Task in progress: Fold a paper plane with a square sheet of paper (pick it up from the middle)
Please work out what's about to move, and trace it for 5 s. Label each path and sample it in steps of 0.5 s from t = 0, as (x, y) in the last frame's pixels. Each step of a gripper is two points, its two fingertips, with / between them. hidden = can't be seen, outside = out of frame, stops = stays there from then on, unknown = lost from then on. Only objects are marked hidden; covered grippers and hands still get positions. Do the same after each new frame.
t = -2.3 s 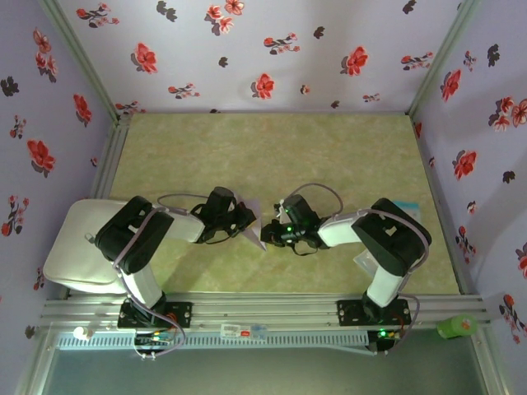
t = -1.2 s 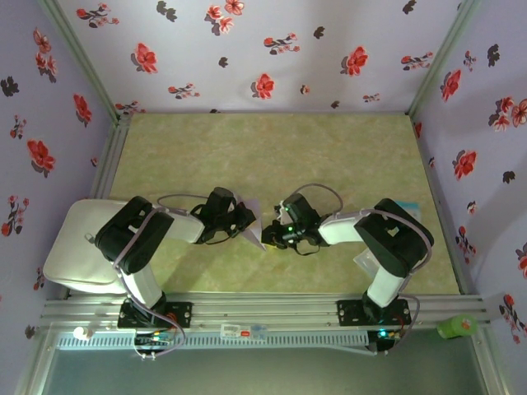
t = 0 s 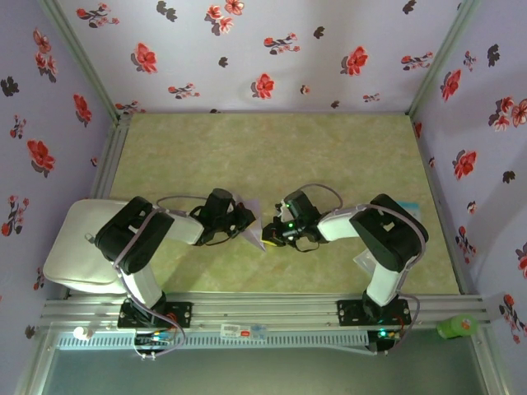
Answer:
robot's right gripper: (261, 239)/(262, 240) (262, 243)/(263, 243) (263, 245)/(264, 246) (263, 248)/(264, 248) (271, 250)/(275, 251) (256, 239)/(256, 239) (253, 239)/(253, 239) (257, 247)/(258, 247) (262, 253)/(262, 253) (256, 233)/(256, 233) (257, 237)/(257, 237)

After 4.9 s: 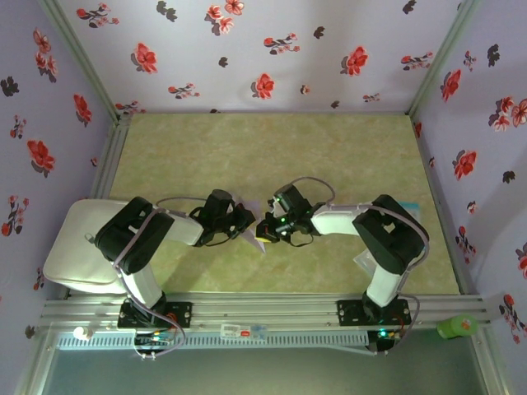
robot's left gripper: (255, 219)/(255, 219) (255, 219)/(255, 219) (253, 213)/(254, 213) (256, 225)/(256, 225) (253, 229)/(253, 229) (245, 220)/(245, 220) (234, 212)/(235, 211) (231, 199)/(233, 197) (245, 211)/(247, 209) (233, 206)/(235, 204) (223, 198)/(226, 197)

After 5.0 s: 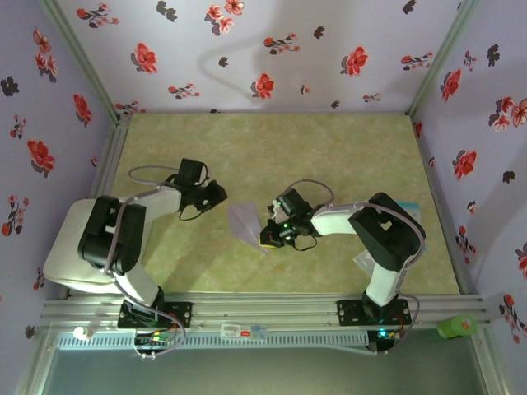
robot's left gripper: (223, 199)/(226, 197) (254, 208)/(257, 207) (248, 221)/(249, 220) stops
robot's right gripper: (262, 244)/(262, 244) (262, 244)/(262, 244) (264, 244)/(264, 244) (254, 233)/(254, 233) (260, 241)/(260, 241) (253, 231)/(253, 231) (260, 243)/(260, 243) (271, 256)/(271, 256) (261, 239)/(261, 239) (263, 244)/(263, 244) (259, 236)/(259, 236)

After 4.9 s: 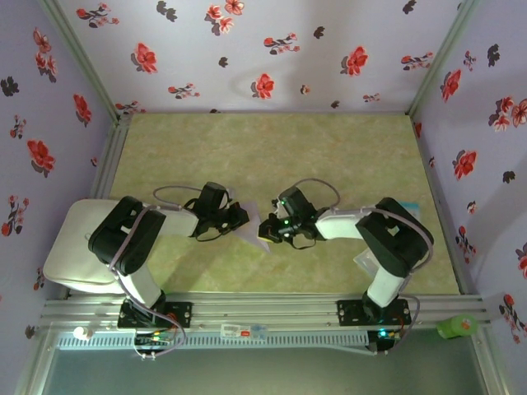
robot's left gripper: (248, 220)/(249, 219) (248, 218)/(249, 217) (262, 224)/(262, 223) (254, 224)/(254, 224) (238, 211)/(239, 210) (231, 201)/(233, 200) (258, 217)/(260, 216) (255, 225)/(256, 224) stops
robot's right gripper: (259, 235)/(260, 236) (261, 240)/(261, 240) (261, 240)/(261, 240) (261, 240)/(261, 240) (261, 240)/(261, 240) (261, 240)/(261, 240) (262, 240)/(262, 240) (267, 243)/(267, 243) (277, 243)/(282, 246) (275, 246)/(280, 250) (274, 248)/(278, 251)

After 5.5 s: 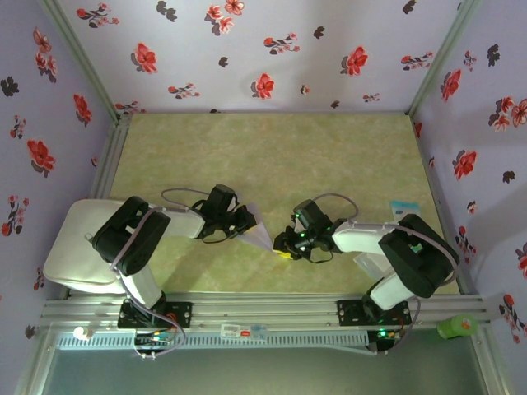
lilac folded paper: (249, 226) (250, 226) (251, 226) (252, 226) (254, 225) (258, 224) (268, 215) (280, 211) (289, 200) (298, 188) (303, 182)
robot's left gripper: (255, 224)/(256, 224) (255, 224)/(256, 224) (255, 224)/(256, 224) (255, 224)/(256, 223) (253, 217)/(258, 214) (245, 203)/(252, 198) (242, 202)/(249, 198) (237, 204)/(244, 200) (227, 205)/(235, 200) (223, 202)/(231, 196) (215, 202)/(224, 195)
robot's right gripper: (274, 249)/(279, 252) (272, 249)/(277, 252) (271, 246)/(275, 249) (271, 246)/(273, 247) (273, 246)/(273, 246) (280, 245)/(280, 245) (287, 235)/(287, 235) (295, 232)/(295, 232) (303, 232)/(303, 232) (311, 216)/(311, 216) (320, 212)/(320, 212)

